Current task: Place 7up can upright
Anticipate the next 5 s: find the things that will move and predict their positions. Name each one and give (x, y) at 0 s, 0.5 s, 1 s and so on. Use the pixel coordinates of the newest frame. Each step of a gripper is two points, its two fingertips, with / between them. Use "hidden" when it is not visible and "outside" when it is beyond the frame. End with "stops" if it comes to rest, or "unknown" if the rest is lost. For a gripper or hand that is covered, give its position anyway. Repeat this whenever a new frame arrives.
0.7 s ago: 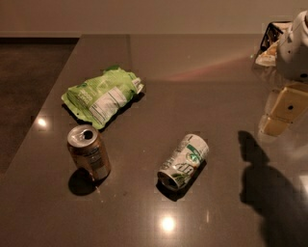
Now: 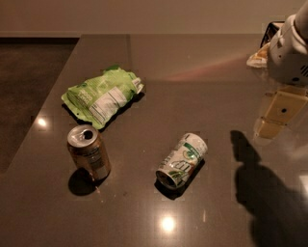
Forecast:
robot gripper: (248, 63)/(260, 142) (224, 76)/(249, 152) (201, 88)/(238, 162) (186, 98)/(230, 171) (171, 108)/(222, 180) (156, 122)/(214, 193) (138, 140)/(202, 210) (140, 147)/(204, 212) (146, 152)/(204, 210) (156, 160)/(197, 202) (165, 157)/(192, 190)

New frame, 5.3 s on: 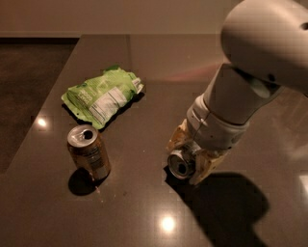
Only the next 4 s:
white and green 7up can: (189, 154) (188, 145) (188, 137) (187, 135) (186, 135) (185, 136) (184, 137) (185, 140) (192, 142)
robot gripper: (168, 149)/(192, 183) (170, 133)/(185, 168) (171, 120)/(179, 155) (174, 115)/(176, 149) (175, 114)/(173, 146) (176, 114)/(172, 145) (177, 115)/(171, 144) (178, 113)/(171, 155) (188, 102)/(177, 177)

